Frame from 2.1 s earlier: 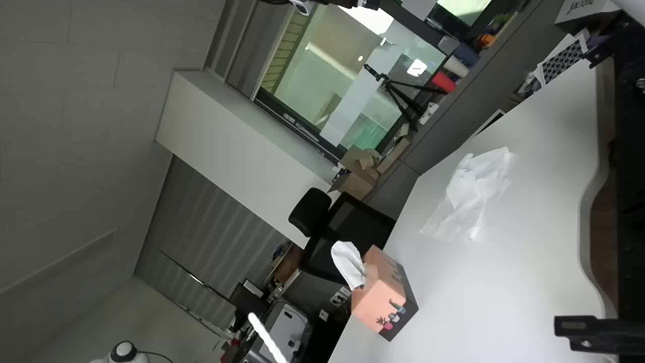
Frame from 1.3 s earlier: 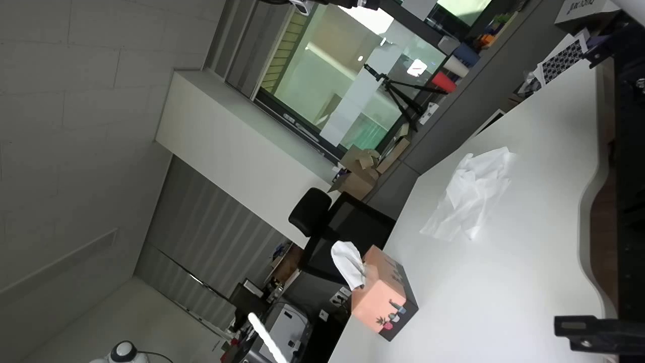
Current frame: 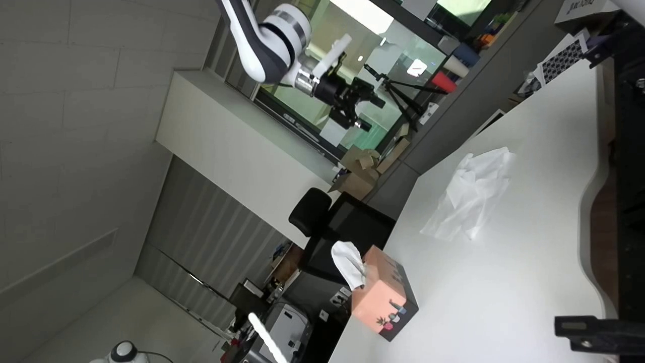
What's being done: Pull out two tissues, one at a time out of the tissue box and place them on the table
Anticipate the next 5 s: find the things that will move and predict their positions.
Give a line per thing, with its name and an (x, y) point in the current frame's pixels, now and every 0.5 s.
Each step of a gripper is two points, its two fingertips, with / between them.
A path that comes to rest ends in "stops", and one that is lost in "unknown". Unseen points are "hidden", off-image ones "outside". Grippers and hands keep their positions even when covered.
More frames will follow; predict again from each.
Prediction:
black robot gripper: (384, 104)/(370, 128) (359, 169)/(339, 198) (346, 194)/(324, 225) (342, 200)/(321, 231) (340, 203)/(319, 234) (335, 214)/(312, 240) (336, 224)/(313, 249) (338, 233)/(315, 259) (340, 243)/(317, 268) (345, 250)/(327, 269) (342, 255)/(339, 258)

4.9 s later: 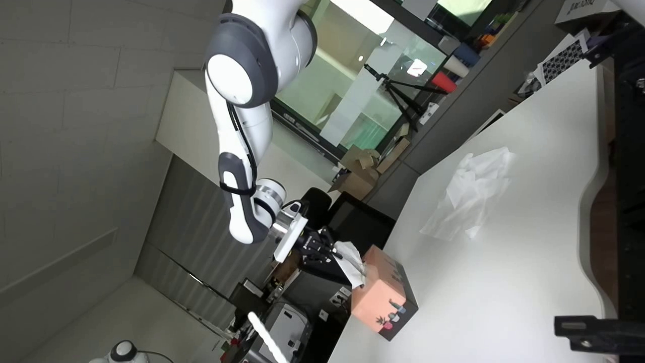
white tissue: (350, 264) (348, 259) (341, 249) (339, 227) (353, 201) (385, 179) (416, 177) (432, 189) (444, 203) (455, 217) (456, 219)
black robot gripper: (343, 256)/(340, 259) (336, 249)/(334, 253) (325, 234)/(323, 237) (322, 210)/(320, 212) (334, 183)/(332, 185) (361, 157)/(360, 160) (385, 155)/(385, 158) (393, 168)/(392, 176) (397, 184)/(392, 199) (400, 201)/(393, 222) (365, 217)/(349, 242)

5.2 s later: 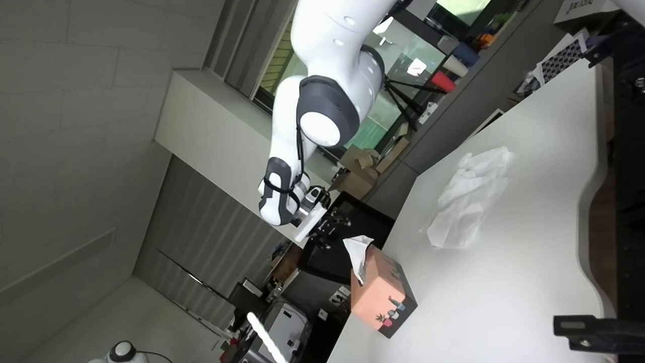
black robot gripper: (350, 224)/(330, 249) (340, 233)/(317, 255) (336, 235)/(313, 256) (338, 230)/(316, 255) (341, 228)/(320, 255) (343, 226)/(323, 254) (346, 224)/(327, 253) (348, 226)/(329, 254) (350, 232)/(330, 260) (352, 239)/(331, 266) (354, 247)/(337, 266)

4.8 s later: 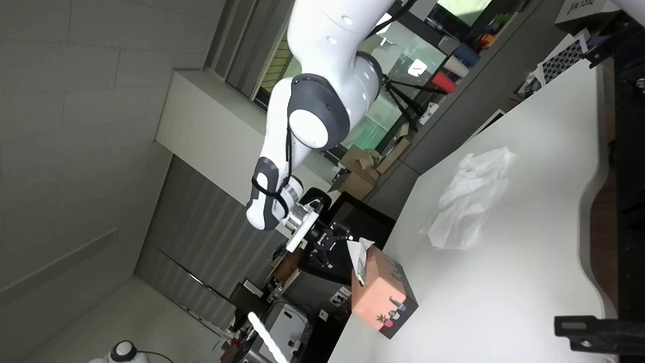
white tissue: (359, 257) (356, 263) (353, 262) (347, 254) (346, 237) (356, 206) (373, 183) (399, 173) (422, 168) (438, 178) (454, 188)
black robot gripper: (354, 241)/(333, 268) (355, 254)/(344, 263) (350, 255)/(346, 258) (341, 236)/(337, 239) (329, 212)/(326, 215) (344, 184)/(341, 187) (360, 164)/(358, 167) (379, 157)/(378, 160) (397, 155)/(395, 158) (410, 168)/(408, 173) (423, 182)/(420, 189)

